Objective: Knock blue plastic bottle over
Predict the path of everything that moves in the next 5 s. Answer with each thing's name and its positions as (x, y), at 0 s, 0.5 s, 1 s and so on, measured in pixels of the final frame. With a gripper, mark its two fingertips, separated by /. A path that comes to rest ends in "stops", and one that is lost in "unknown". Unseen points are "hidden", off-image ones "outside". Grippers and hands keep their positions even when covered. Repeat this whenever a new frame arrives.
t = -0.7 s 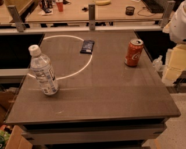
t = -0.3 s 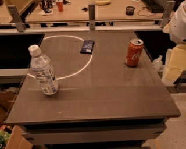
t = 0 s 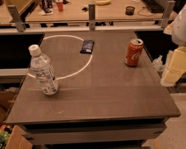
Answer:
robot gripper with yellow fingers: (164, 84)/(164, 32) (152, 94)/(158, 38) (136, 99)/(144, 43) (120, 102)/(128, 48) (103, 104)/(111, 52) (91, 104)/(102, 54) (79, 103)/(93, 56) (67, 98)/(81, 54) (52, 95)/(68, 52) (41, 92)/(57, 53) (36, 90)/(53, 55)

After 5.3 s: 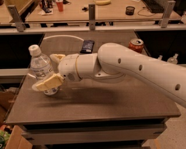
clear plastic water bottle: (44, 73) (45, 71) (47, 65) (48, 59) (49, 59) (50, 62) (51, 70) (57, 83) (65, 92) (68, 92) (70, 92)
robot gripper with yellow fingers: (33, 88)/(50, 56) (36, 81)/(49, 60) (40, 77)/(48, 56) (45, 73)/(49, 49) (50, 73)/(47, 48) (56, 75)/(43, 51) (62, 80)/(42, 59) (68, 90)/(49, 72) (76, 96)/(56, 82) (79, 95)/(60, 83) (83, 95)/(61, 79)

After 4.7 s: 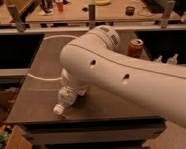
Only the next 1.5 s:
robot gripper with yellow fingers: (80, 95)/(61, 83) (84, 94)/(60, 78) (87, 94)/(59, 72) (90, 93)/(58, 69)

